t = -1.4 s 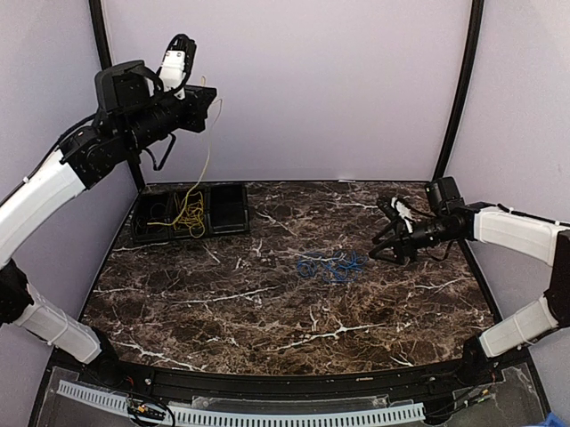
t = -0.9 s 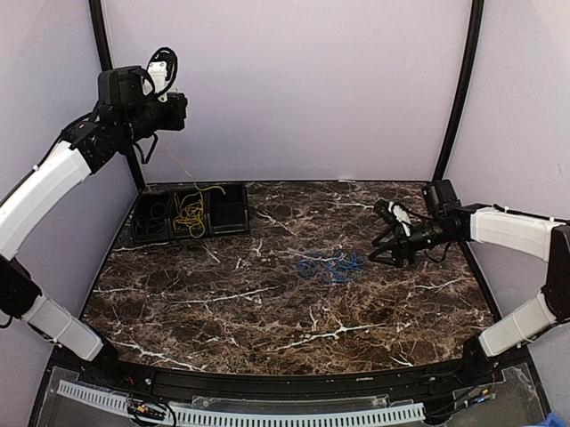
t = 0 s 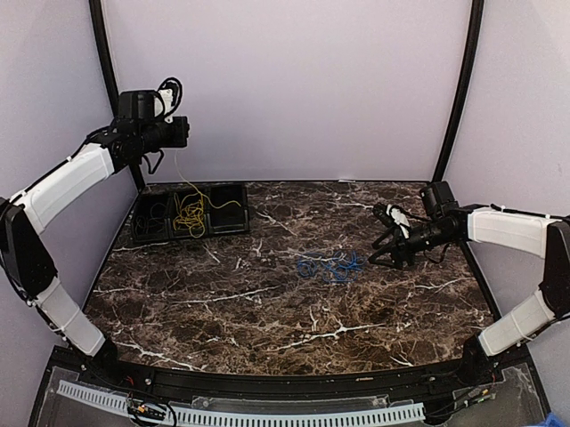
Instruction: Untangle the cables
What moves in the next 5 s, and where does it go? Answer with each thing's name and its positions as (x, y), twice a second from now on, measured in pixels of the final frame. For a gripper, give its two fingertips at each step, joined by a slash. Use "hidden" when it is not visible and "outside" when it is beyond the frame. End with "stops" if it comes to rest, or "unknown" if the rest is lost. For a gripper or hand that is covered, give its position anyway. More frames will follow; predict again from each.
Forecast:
yellow cable: (196, 187) (188, 179) (180, 171) (179, 182) (184, 203) (189, 205) (189, 209) stops
robot's left gripper: (187, 127)/(187, 127) (187, 94)/(187, 94) (174, 95)/(175, 95) (173, 112)/(173, 112) (198, 169)/(199, 169) (200, 191)/(200, 191) (182, 207)/(182, 207) (186, 209)/(187, 208) (179, 190)/(191, 188) (189, 194)/(202, 195) (287, 236)/(296, 245)
robot's right gripper: (370, 260)/(374, 246) (371, 261)/(375, 247) (370, 262)/(374, 248) (371, 262)/(375, 248) (371, 265)/(375, 252) (371, 268)/(375, 254) (371, 267)/(375, 253) (372, 267)/(376, 253) (372, 268)/(376, 254) (373, 268)/(377, 254) (361, 271)/(367, 258)

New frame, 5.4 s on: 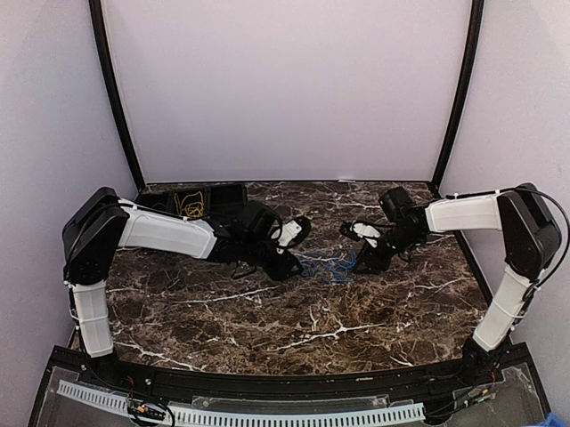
blue cable: (336, 267) (339, 266) (346, 261) (345, 251) (360, 219) (375, 188) (372, 178) (366, 182) (372, 204) (335, 223) (326, 208)
blue cable: (327, 268) (329, 267) (337, 271) (336, 275) (340, 268) (345, 260) (346, 260) (344, 264) (343, 265) (318, 274) (307, 278)
robot's left gripper: (293, 261)/(302, 271) (298, 258)/(307, 267) (313, 236)/(323, 248) (345, 212)/(354, 225) (348, 251)/(351, 254) (337, 271)/(339, 273) (316, 269)/(325, 279) (342, 225)/(357, 236) (351, 242)/(352, 242) (323, 195)/(324, 196) (326, 184)/(326, 185)
robot's right gripper: (353, 271)/(358, 260) (357, 263)/(358, 262) (357, 219)/(357, 218) (356, 186)/(356, 186) (383, 90)/(383, 89) (416, 45)/(416, 44) (404, 70)/(404, 69) (412, 67)/(412, 67) (405, 94)/(405, 88) (354, 246)/(359, 229) (327, 263)/(328, 245)

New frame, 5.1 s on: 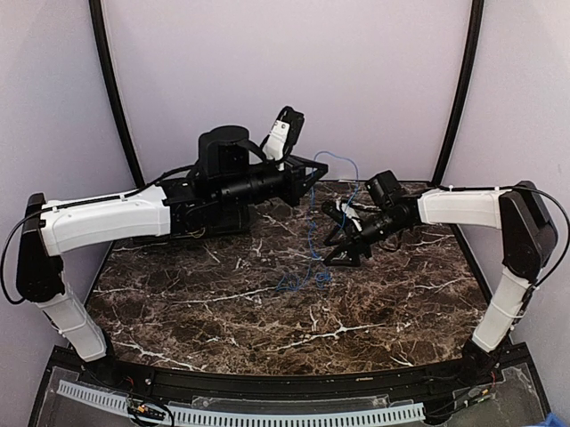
blue cable: (327, 205) (315, 158) (315, 91) (309, 141) (282, 170) (241, 172) (233, 184) (229, 198) (228, 204) (228, 209) (229, 211)
blue cable: (306, 278) (304, 249) (310, 253) (320, 259) (331, 256) stops
robot's left gripper: (326, 169)/(326, 169) (323, 104)/(323, 105) (290, 20)/(291, 20) (297, 78)/(297, 78) (264, 137)/(264, 137) (234, 134)/(234, 135) (219, 152)/(220, 152) (217, 177)/(218, 177) (218, 185)/(218, 185) (223, 200)/(227, 200) (214, 191)/(230, 189)
robot's right gripper: (325, 263)/(325, 245) (306, 271)/(306, 270) (320, 268)/(320, 268) (334, 260)/(338, 253) (362, 263)/(368, 250) (364, 263)/(370, 249) (365, 265)/(371, 251) (365, 266)/(371, 252) stops

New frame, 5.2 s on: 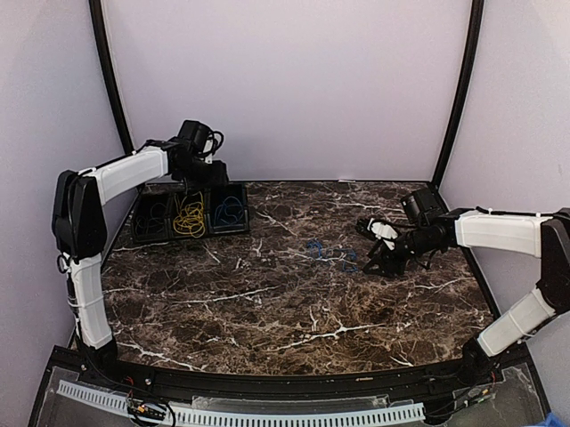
blue cable: (332, 255) (332, 255) (332, 255) (329, 242) (327, 235) (331, 235) (338, 223) (359, 206) (359, 194) (356, 201) (361, 202)
robot's left gripper: (212, 184)/(229, 183) (286, 206)/(301, 214) (283, 234)/(296, 240) (280, 231)/(293, 243) (312, 203)/(328, 227) (345, 224)/(345, 225) (329, 218)/(330, 218) (326, 252)/(329, 256) (314, 253)/(324, 265) (306, 211)/(325, 226) (351, 223)/(362, 242)
robot's right gripper: (365, 270)/(370, 256) (358, 271)/(364, 258) (349, 272)/(351, 269) (347, 215)/(347, 215) (341, 189)/(341, 188) (344, 171)/(344, 171) (362, 132)/(362, 132) (369, 110)/(369, 110) (369, 109)/(369, 109) (367, 119)/(366, 118) (369, 121)/(369, 121)

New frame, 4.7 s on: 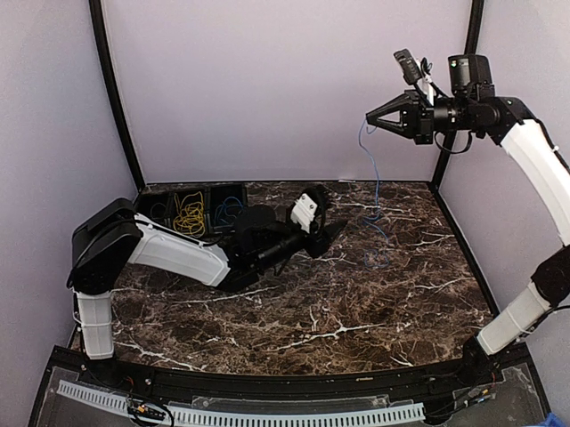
blue cable: (374, 206) (350, 198) (355, 210) (351, 213) (354, 207) (356, 219) (367, 230) (355, 212) (348, 212) (355, 217) (344, 219)
robot's left gripper: (330, 206)/(346, 223) (352, 224)/(361, 241) (346, 240)/(353, 253) (324, 241)/(340, 259) (318, 214)/(331, 219) (331, 219)/(344, 232) (357, 246)/(363, 267) (332, 239)/(346, 262) (317, 211)/(343, 239) (342, 211)/(356, 233) (353, 230)/(354, 230)
robot's right gripper: (368, 119)/(368, 119) (369, 124)/(369, 123) (367, 127)/(367, 127) (367, 127)/(367, 127) (367, 127)/(367, 127) (366, 129)/(366, 128) (366, 129)/(366, 129) (365, 131)/(365, 131) (359, 138)/(359, 137) stops

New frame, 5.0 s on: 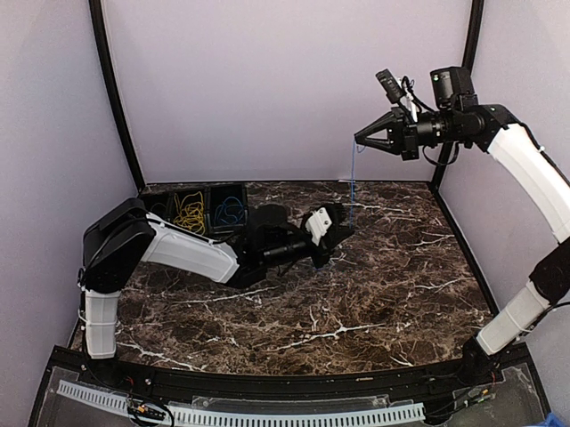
blue cable: (343, 219) (328, 231) (269, 193) (255, 200) (236, 199) (231, 201) (229, 204) (230, 208) (228, 212) stops
robot's left gripper: (352, 231)/(353, 232) (330, 219)/(330, 220) (280, 166)/(280, 166) (257, 154)/(257, 154) (248, 153)/(249, 153) (241, 155)/(241, 155) (241, 166)/(241, 166) (244, 180)/(244, 181) (243, 191)/(243, 191) (231, 200)/(231, 200) (220, 197)/(231, 197)
robot's right gripper: (357, 139)/(357, 138) (363, 167)/(363, 164) (377, 239)/(379, 232) (377, 244)/(380, 236) (378, 245)/(381, 237) (378, 247)/(381, 238) stops

